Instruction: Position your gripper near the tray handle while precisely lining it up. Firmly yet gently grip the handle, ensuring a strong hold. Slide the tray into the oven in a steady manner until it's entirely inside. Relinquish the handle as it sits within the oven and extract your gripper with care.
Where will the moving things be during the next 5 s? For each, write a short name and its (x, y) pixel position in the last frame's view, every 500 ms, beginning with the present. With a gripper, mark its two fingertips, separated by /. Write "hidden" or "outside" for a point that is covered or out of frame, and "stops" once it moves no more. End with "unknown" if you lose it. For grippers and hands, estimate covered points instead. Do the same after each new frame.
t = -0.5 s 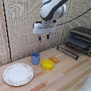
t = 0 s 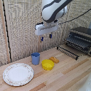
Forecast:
gripper: (50, 38)/(43, 40) (55, 36)/(48, 40) (59, 36)/(53, 41) (63, 37)/(57, 43) (68, 39)/(63, 45) (74, 40)/(69, 46) (76, 40)/(71, 46) (76, 41)/(72, 46) (76, 42)/(72, 47) (76, 44)/(75, 45) (76, 43)/(75, 45)

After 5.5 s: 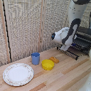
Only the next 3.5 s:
dark metal oven tray: (80, 41) (80, 41) (80, 41) (81, 41) (82, 41) (84, 40) (86, 39) (87, 39)
gripper: (75, 44)/(75, 45) (75, 44)/(75, 44) (76, 43)/(75, 43) (76, 43)/(76, 44) (77, 43)/(77, 44) (79, 43)/(79, 43) (82, 42)/(82, 42) (82, 41)/(79, 44)

